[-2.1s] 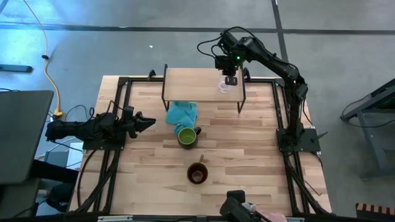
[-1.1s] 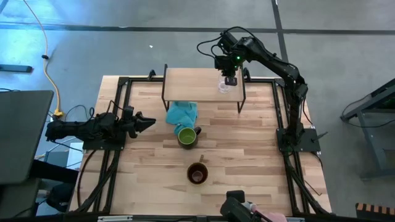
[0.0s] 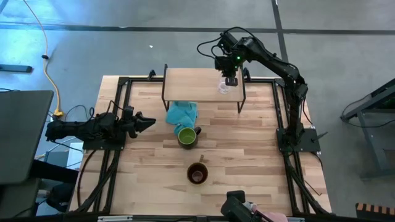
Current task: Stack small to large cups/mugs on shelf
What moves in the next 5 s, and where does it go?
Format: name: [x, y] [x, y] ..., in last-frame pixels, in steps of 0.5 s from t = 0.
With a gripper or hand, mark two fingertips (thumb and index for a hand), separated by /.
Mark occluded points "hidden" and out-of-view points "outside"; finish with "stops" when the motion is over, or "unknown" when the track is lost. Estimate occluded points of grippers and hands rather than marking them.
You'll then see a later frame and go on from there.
human hand: [253, 215]/[249, 203] [251, 212]/[250, 200] [252, 212]/[252, 202] [250, 211]/[252, 201] [248, 211]/[250, 201] [244, 213]/[247, 204] [242, 214]/[246, 205] [242, 214]/[246, 205] [243, 213]/[248, 203] [245, 214]/[250, 203] [246, 214]/[252, 204]

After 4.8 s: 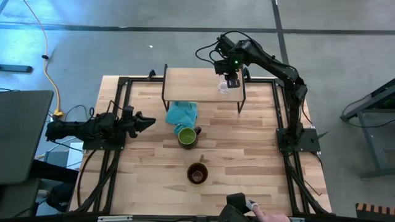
robot's left gripper: [156, 120]/[155, 121] [156, 120]/[155, 121] [156, 120]/[155, 121] [156, 125]/[155, 126] [156, 130]/[154, 132] [156, 128]/[155, 130] [156, 128]/[155, 130] [156, 131]/[154, 133] [157, 130]/[156, 131] [160, 133]/[160, 132] [162, 131]/[161, 133]
robot's right gripper: [225, 79]/[224, 73] [224, 73]/[223, 67] [224, 67]/[225, 60] [222, 77]/[221, 71] [219, 99]/[216, 94] [218, 127]/[216, 123] [215, 137]/[214, 133] [206, 140]/[203, 135] [213, 127]/[211, 120] [233, 115]/[232, 108] [234, 116]/[234, 110]

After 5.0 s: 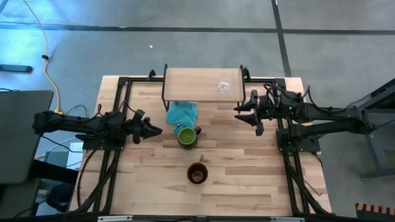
robot's left gripper: [162, 131]/[161, 133] [164, 136]/[164, 136] [173, 138]/[173, 137] [177, 138]/[179, 139] [175, 136]/[178, 136] [179, 138]/[183, 139] [179, 136]/[183, 136] stops
robot's right gripper: [234, 116]/[234, 110] [234, 115]/[234, 110] [233, 113]/[234, 107] [234, 115]/[234, 110] [234, 117]/[235, 111] [236, 121]/[236, 115] [236, 124]/[236, 118] stops

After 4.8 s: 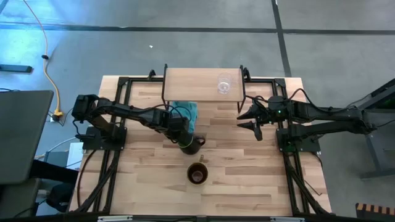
dark mug with green interior: [190, 143] [184, 143] [179, 143] stops
robot's left gripper: [181, 137]/[181, 137] [177, 129]/[177, 129] [176, 129]/[176, 129] [177, 132]/[177, 132] [179, 131]/[179, 134] [175, 131]/[176, 135] [173, 133]/[175, 137] stops

